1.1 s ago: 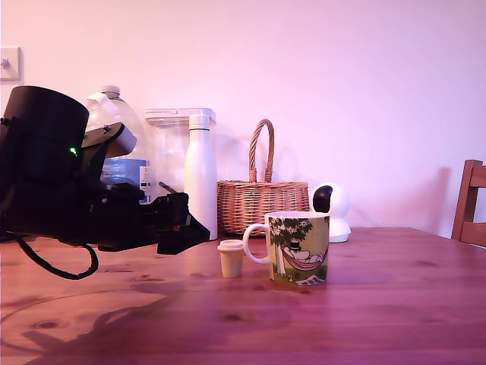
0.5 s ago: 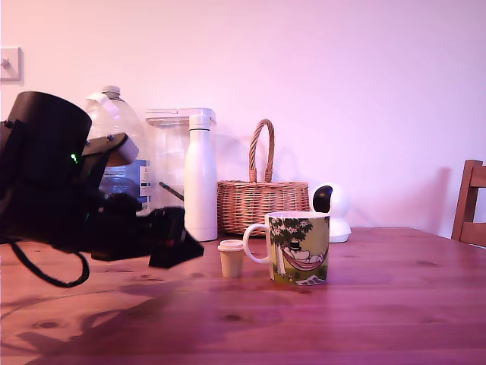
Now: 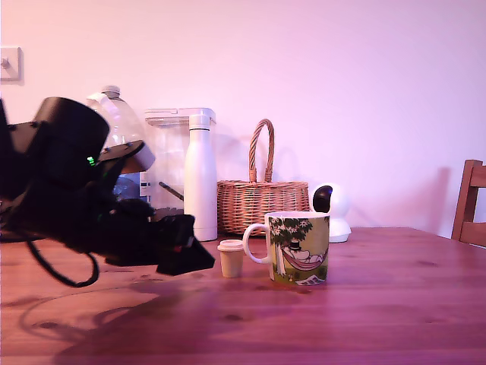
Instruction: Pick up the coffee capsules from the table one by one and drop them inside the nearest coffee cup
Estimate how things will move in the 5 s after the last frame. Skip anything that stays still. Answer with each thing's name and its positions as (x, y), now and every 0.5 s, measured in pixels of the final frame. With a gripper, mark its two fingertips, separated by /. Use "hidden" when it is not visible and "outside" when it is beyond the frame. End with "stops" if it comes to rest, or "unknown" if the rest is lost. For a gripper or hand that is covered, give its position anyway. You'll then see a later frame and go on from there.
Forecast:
small white coffee capsule: (232, 259) (232, 259) (232, 259) (232, 259) (231, 258) (229, 258) (227, 253) (227, 242) (237, 217) (264, 183) (293, 178)
gripper: (180, 260)/(212, 262) (194, 254)/(226, 257) (200, 249)/(231, 252) (211, 258)/(243, 262) (210, 265)/(243, 268) (217, 258)/(247, 260) (224, 261)/(238, 262) (224, 248)/(237, 249) (236, 222)/(249, 222) (260, 190)/(273, 191) (293, 175)/(307, 176)

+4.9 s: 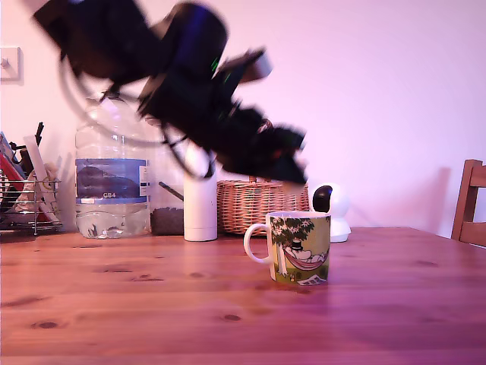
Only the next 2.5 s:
small white coffee capsule: (292, 176) (294, 188) (296, 200) hidden hidden hidden
gripper: (292, 177)/(306, 178) (299, 169)/(313, 169) (295, 213)/(309, 215) (289, 207)/(318, 210) (284, 200)/(313, 203) (246, 128)/(255, 128)

